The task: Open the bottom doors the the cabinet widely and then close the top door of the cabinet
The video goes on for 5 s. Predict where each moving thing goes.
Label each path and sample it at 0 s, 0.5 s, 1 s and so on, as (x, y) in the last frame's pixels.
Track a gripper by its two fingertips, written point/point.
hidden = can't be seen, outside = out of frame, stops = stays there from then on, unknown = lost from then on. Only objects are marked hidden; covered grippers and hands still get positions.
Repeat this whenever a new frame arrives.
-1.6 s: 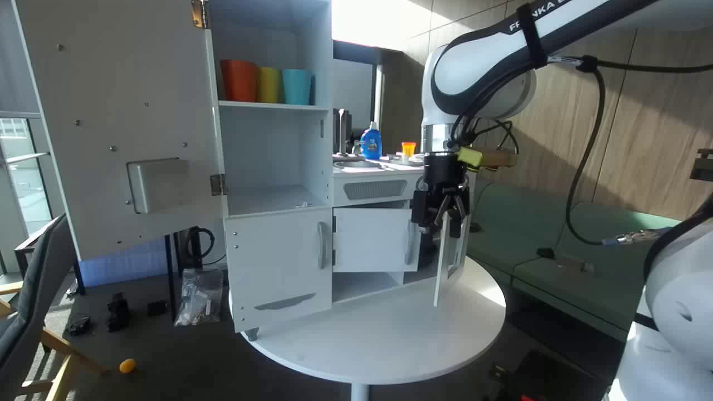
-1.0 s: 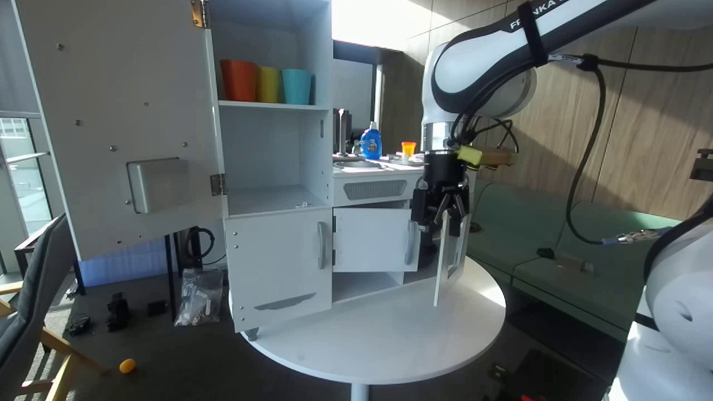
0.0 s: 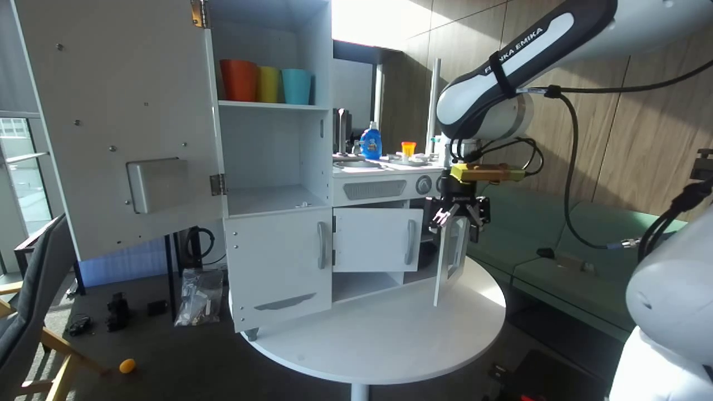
white oven door with window: (450, 252) (450, 252) (451, 252) (461, 252) (471, 252) (480, 252) (487, 252) (485, 252) (482, 252) (478, 252) (473, 252)
gripper: (474, 241)/(440, 244) (472, 214)/(437, 207) (463, 222)/(432, 212) (473, 223)/(443, 213) (503, 211)/(470, 207) (487, 194)/(452, 190) (446, 204)/(409, 198) (438, 214)/(403, 213) (430, 191)/(402, 198) (411, 198)/(393, 212) (402, 214)/(391, 228)

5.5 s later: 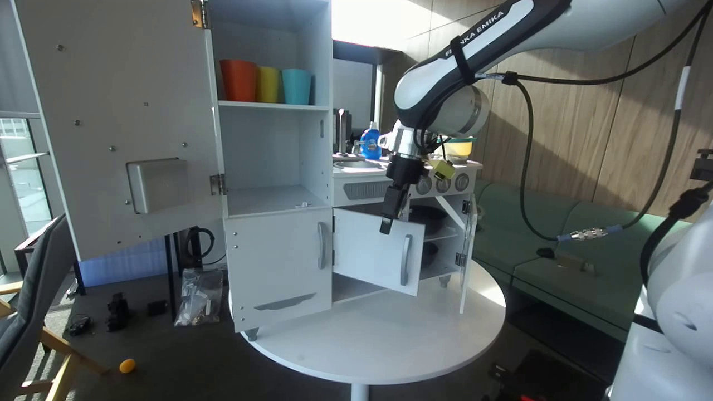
small white door with grey handle: (377, 251) (345, 264) (316, 265) (323, 266) (330, 266) (334, 266) stops
gripper: (393, 224)/(386, 233) (392, 223)/(380, 229) (381, 196)/(354, 197) (371, 176)/(337, 172) (372, 165)/(337, 159) (352, 177)/(311, 168) (299, 142)/(232, 121) (255, 109)/(175, 89) (213, 58)/(120, 28) (197, 56)/(99, 24) (156, 30)/outside

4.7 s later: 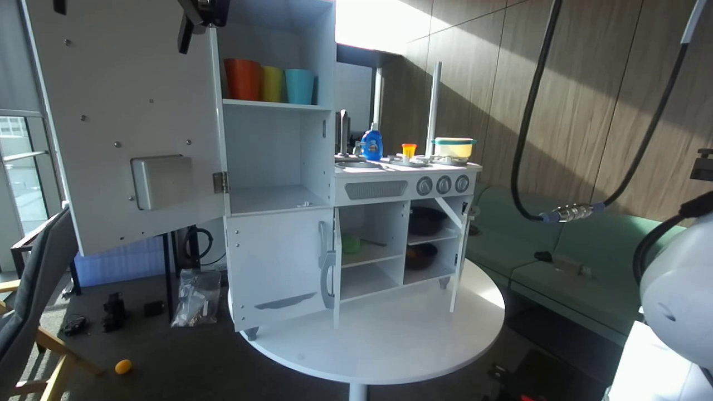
gripper: (179, 45)/(67, 9) (155, 32)/(44, 6) (148, 19)/outside (93, 17)/outside (40, 15)/outside (85, 16)/outside (105, 19)/(19, 9) outside outside outside outside

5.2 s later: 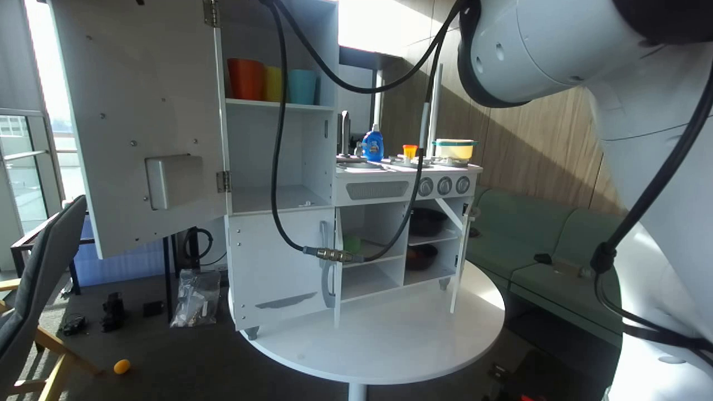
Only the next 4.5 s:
large white fridge door with dispenser: (145, 105) (172, 107) (203, 108) (228, 107) (253, 106) (262, 105) (268, 104) (264, 105) (271, 104) (280, 102)
gripper: outside outside outside/(169, 9) (295, 11)/(237, 36) (334, 31)/(284, 59) (357, 54)/(310, 78) (366, 66)/(318, 80) (359, 39)/(306, 55) (363, 28)/(317, 48) (370, 42)/(331, 59)

